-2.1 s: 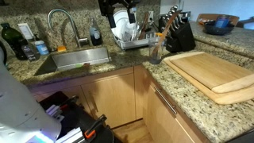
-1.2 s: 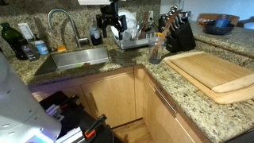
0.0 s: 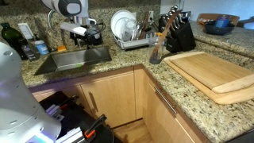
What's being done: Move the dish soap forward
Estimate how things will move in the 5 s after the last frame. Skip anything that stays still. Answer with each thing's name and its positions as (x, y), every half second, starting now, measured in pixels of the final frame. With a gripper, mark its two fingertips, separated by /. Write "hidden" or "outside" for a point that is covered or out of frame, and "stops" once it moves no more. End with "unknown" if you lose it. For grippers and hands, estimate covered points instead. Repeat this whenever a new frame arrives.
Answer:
gripper: (89, 49)/(77, 45) (84, 46)/(73, 44) (82, 33)/(72, 31) (83, 31)/(73, 29) (85, 31)/(76, 29) (91, 31)/(82, 30) (89, 25)/(80, 25) (86, 18)/(77, 18) (89, 18)/(80, 18) (91, 20)/(83, 20) (90, 20)/(84, 20)

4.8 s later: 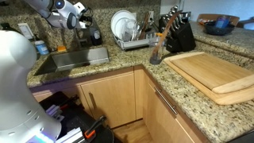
gripper: (91, 20)/(83, 20) (90, 20)/(86, 20) (89, 20)/(89, 20) (90, 20)/(85, 19) (92, 22)/(84, 21) (92, 26)/(84, 25) (93, 26)/(86, 26) (93, 26)/(89, 26) (92, 25)/(89, 25) (88, 22)/(84, 22) (92, 24)/(88, 24)

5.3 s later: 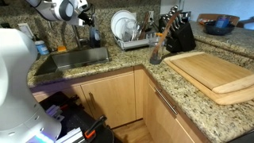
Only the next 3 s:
blue dish soap bottle: (94, 35) (102, 41) (107, 37) (108, 21) (112, 39) (113, 47) (113, 54)
gripper: (93, 25)/(90, 24) (102, 32)/(99, 32) (109, 24)/(105, 24) (106, 3)/(102, 3) (109, 23)/(105, 23) (109, 21)/(106, 20) (109, 21)/(106, 20)

